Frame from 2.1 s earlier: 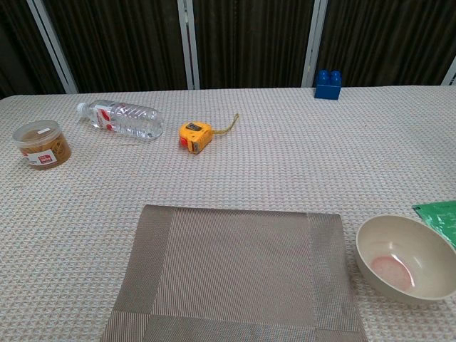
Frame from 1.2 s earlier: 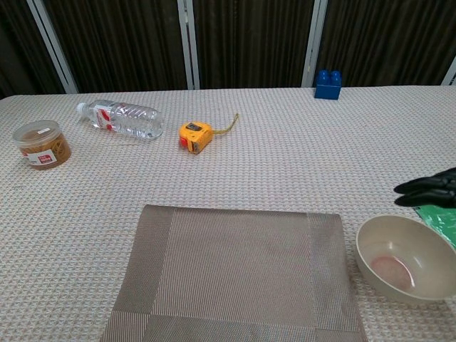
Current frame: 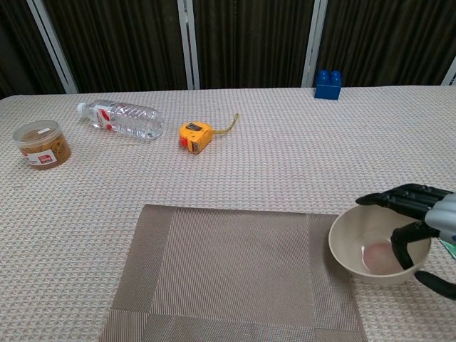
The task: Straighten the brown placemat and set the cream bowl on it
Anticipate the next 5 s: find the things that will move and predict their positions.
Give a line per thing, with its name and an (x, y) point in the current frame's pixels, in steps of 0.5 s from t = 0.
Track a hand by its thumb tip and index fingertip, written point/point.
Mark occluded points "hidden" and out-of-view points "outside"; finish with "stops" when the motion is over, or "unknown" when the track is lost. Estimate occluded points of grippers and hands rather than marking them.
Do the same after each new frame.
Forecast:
cream bowl: (379, 244) (382, 162) (383, 126) (391, 156) stops
left robot hand: outside outside outside outside outside (13, 274)/(26, 233) (42, 339)/(72, 302) (67, 341)/(107, 316) (81, 341)/(119, 324) (93, 341)/(116, 331) (102, 341)/(111, 338)
right robot hand: (418, 275)/(408, 266) (418, 164)/(409, 152) (405, 122)/(399, 110) (405, 170)/(378, 98) outside outside outside outside outside outside outside

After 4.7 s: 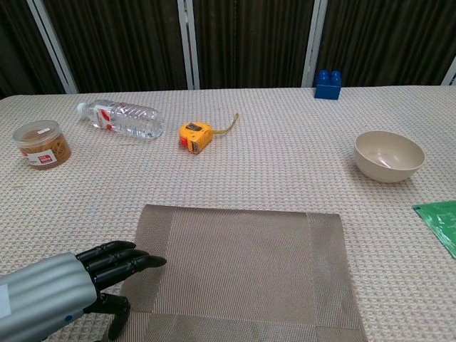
brown placemat: (237, 284) (238, 284) (235, 268) (234, 239) (226, 240) (219, 241) (219, 241) (219, 241) (219, 241) (219, 240) (216, 238)
left robot hand: (100, 341)/(113, 337) (104, 341)/(110, 338) (127, 226)/(129, 220) (135, 125)/(135, 117) (91, 130)/(93, 85) (35, 128)/(38, 48) outside outside outside outside outside
right robot hand: outside outside outside outside outside outside (455, 267)/(366, 185) (404, 302)/(320, 232) (380, 311)/(308, 252) (367, 309)/(305, 260) (350, 296)/(299, 257)

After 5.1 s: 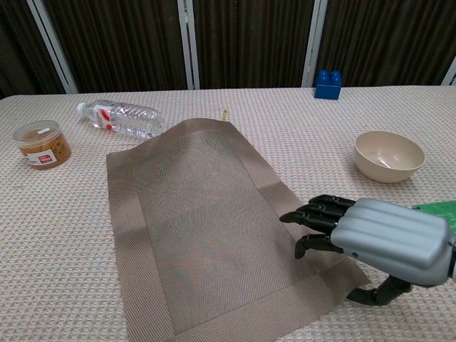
brown placemat: (216, 238) (216, 238) (218, 239) (264, 219) (289, 187) stops
left robot hand: outside outside outside outside outside outside (33, 192)/(75, 123) (104, 212)/(128, 171) (130, 212)/(147, 180) (141, 211)/(151, 188) (146, 204)/(152, 194)
right robot hand: (348, 296)/(298, 256) (347, 291)/(332, 279) (347, 289)/(340, 282) (394, 187)/(386, 182) (389, 113)/(382, 109) (430, 86)/(370, 13) outside outside outside outside outside

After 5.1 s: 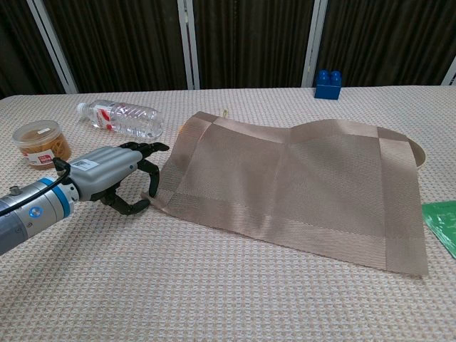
brown placemat: (291, 190) (293, 190) (299, 187) (262, 208) (219, 235) (201, 240) stops
left robot hand: (147, 202)/(152, 195) (150, 204)/(153, 199) (157, 208)/(160, 202) (108, 245)/(113, 237) (45, 281)/(50, 273) (24, 274)/(28, 268) (0, 246)/(40, 169) outside outside outside outside
right robot hand: outside outside outside outside outside outside outside outside (413, 185)/(390, 146) (400, 185)/(386, 163) (389, 173)/(384, 162)

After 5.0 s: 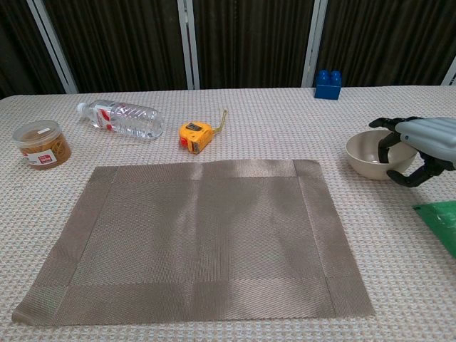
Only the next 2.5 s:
cream bowl: (381, 155) (350, 140) (253, 125) (187, 147) (185, 190) (199, 219)
right robot hand: (389, 173)/(384, 162) (375, 139)/(368, 129) (279, 119)/(272, 107) (210, 139)/(203, 127) (206, 191)/(191, 165) (219, 238)/(177, 152)

